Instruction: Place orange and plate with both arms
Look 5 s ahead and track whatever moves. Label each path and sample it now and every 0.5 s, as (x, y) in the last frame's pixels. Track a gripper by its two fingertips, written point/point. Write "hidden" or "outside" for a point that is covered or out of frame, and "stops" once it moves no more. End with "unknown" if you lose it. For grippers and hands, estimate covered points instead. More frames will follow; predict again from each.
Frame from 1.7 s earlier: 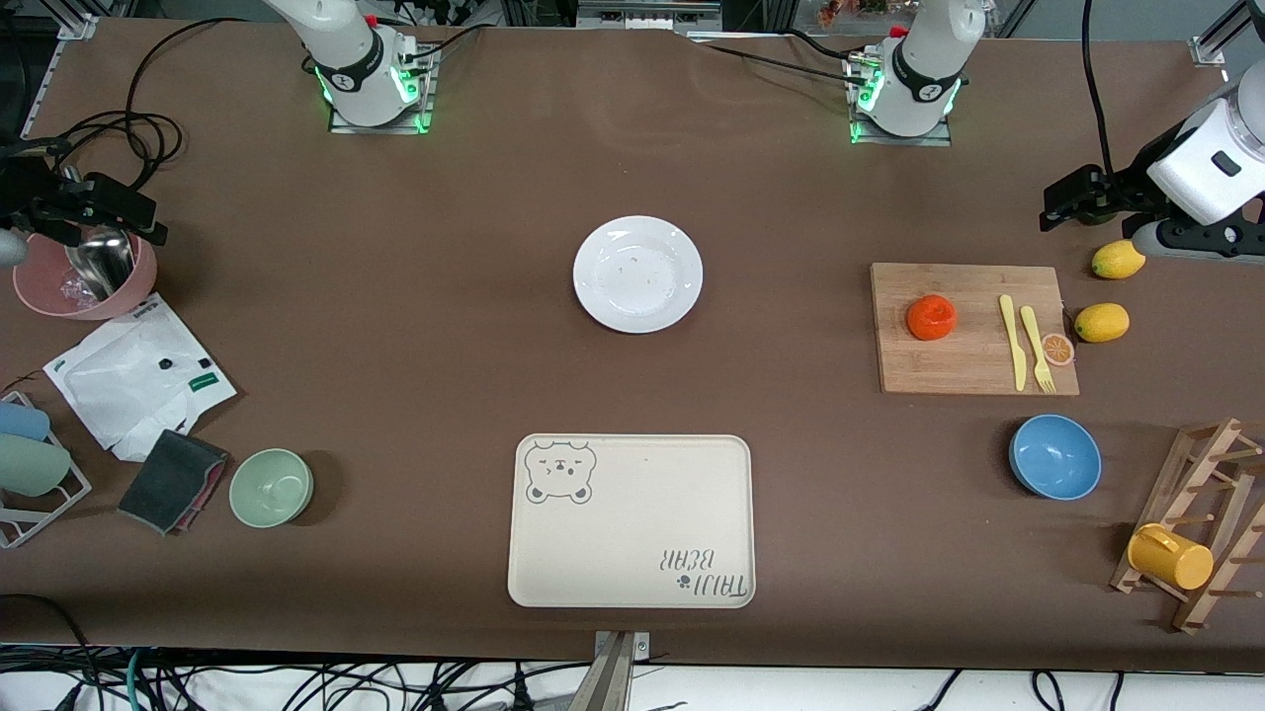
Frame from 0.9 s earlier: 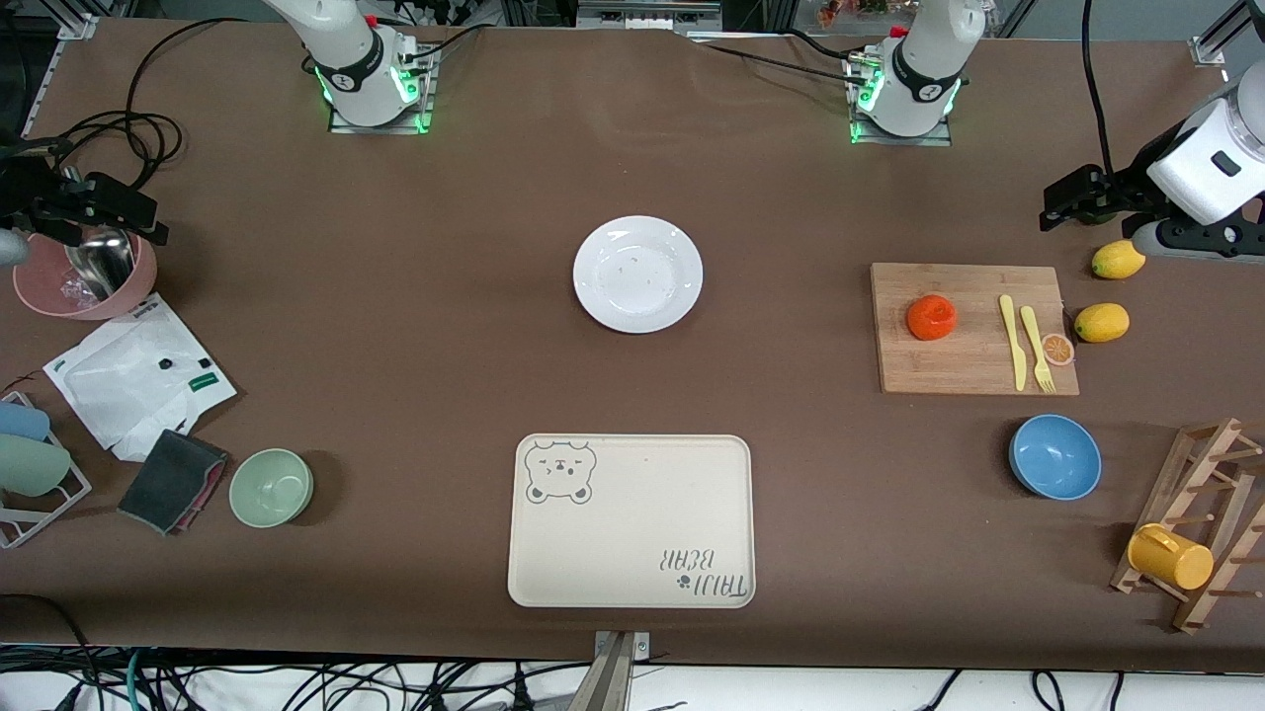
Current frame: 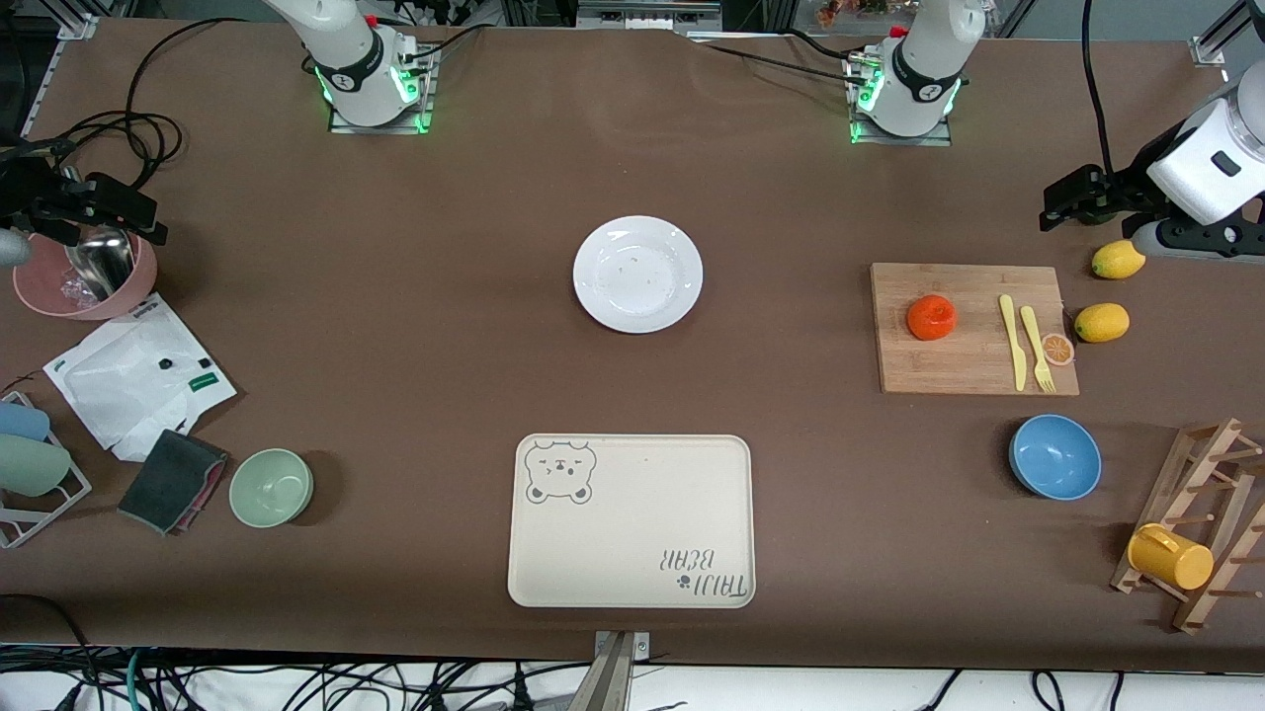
robot's left gripper: (1045, 222)/(1121, 229) (1045, 222)/(1121, 229) (1040, 227)/(1114, 237) (1025, 245)/(1095, 254) (953, 302)/(1012, 311) (920, 308)/(974, 317) (909, 312)/(959, 321) (904, 314)/(951, 323) (910, 316)/(954, 326) (803, 294)/(849, 301) (657, 250)/(701, 248)

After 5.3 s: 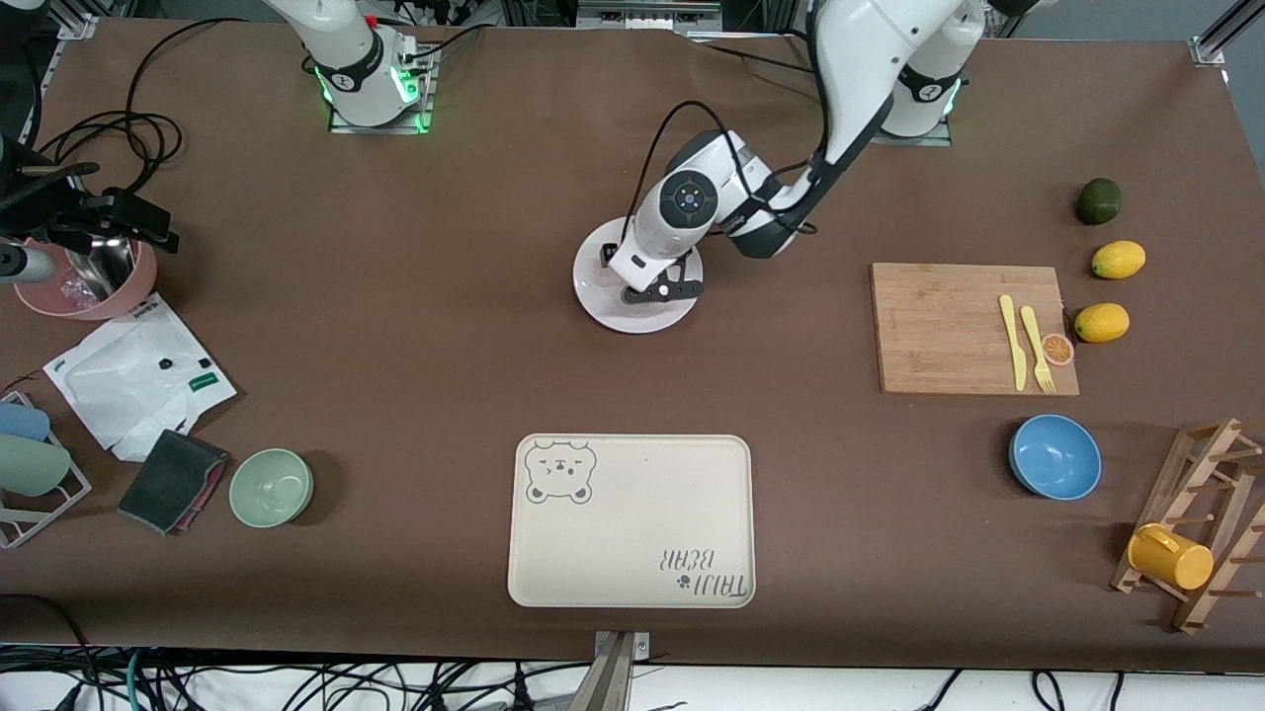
robot's left gripper: (616, 262)/(657, 258) (605, 271)/(652, 265) (654, 281)/(706, 271) (761, 308)/(822, 311) (878, 290)/(946, 301) (982, 219)/(1063, 224) (1037, 246)/(1116, 245) (1038, 234)/(1117, 232) (1040, 235)/(1119, 233) (1041, 241)/(1121, 239) (1042, 248)/(1121, 246)
robot's right gripper: (93, 247)/(172, 246) (97, 248)/(176, 246) (127, 250)/(201, 244) (259, 300)/(316, 286) (361, 318)/(406, 303) (450, 322)/(486, 307) (505, 312)/(536, 296) (545, 291)/(574, 272) (555, 289)/(577, 274) (559, 288)/(577, 277) (568, 285)/(585, 275)

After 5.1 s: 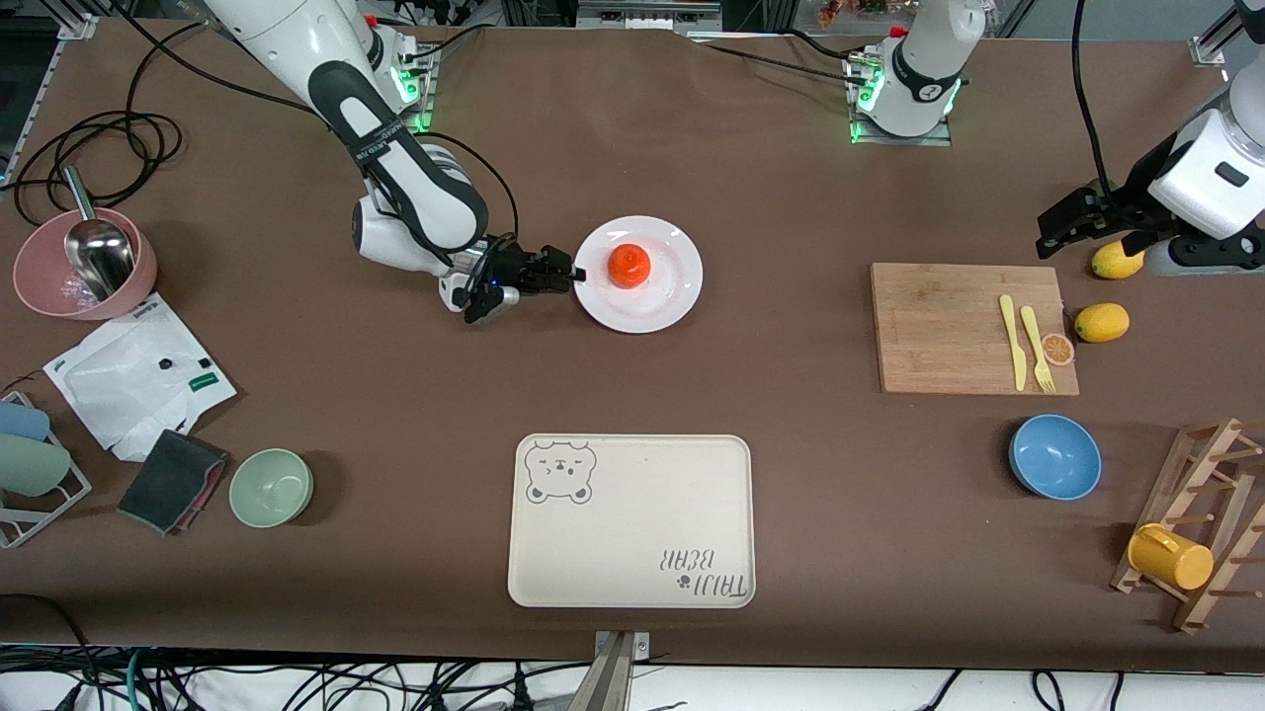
whole orange: (629, 265) (629, 265) (629, 265) (629, 265) (629, 265) (630, 266) (634, 275) (635, 315) (633, 380) (626, 442) (630, 469)
white plate: (636, 275) (636, 275) (636, 275) (636, 275) (636, 275) (639, 275) (642, 284) (643, 326) (641, 394) (634, 456) (638, 483)
robot's right gripper: (569, 285)/(585, 276) (570, 286)/(584, 277) (577, 282)/(589, 274) (580, 280)/(589, 275) (582, 279)/(587, 275) (587, 278)/(588, 277) (590, 282)/(591, 281) (594, 308)/(595, 307) (586, 376)/(587, 375) (576, 453)/(577, 452) (581, 474)/(582, 474)

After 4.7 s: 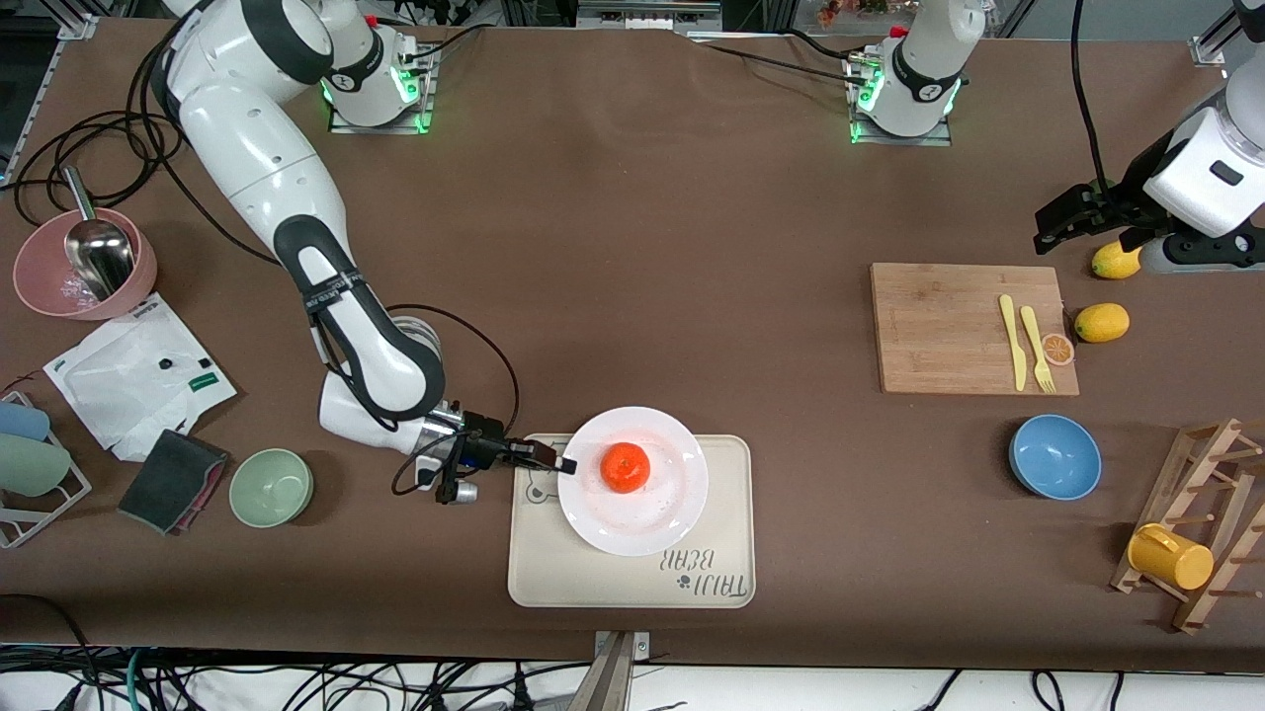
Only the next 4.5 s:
robot's right gripper: (576, 468)/(577, 468) (586, 475)/(587, 475) (563, 487)/(580, 482) (544, 485)/(569, 475) (455, 404)/(487, 386) (299, 304)/(358, 281) (167, 261)/(246, 246) (140, 261)/(221, 249) stops

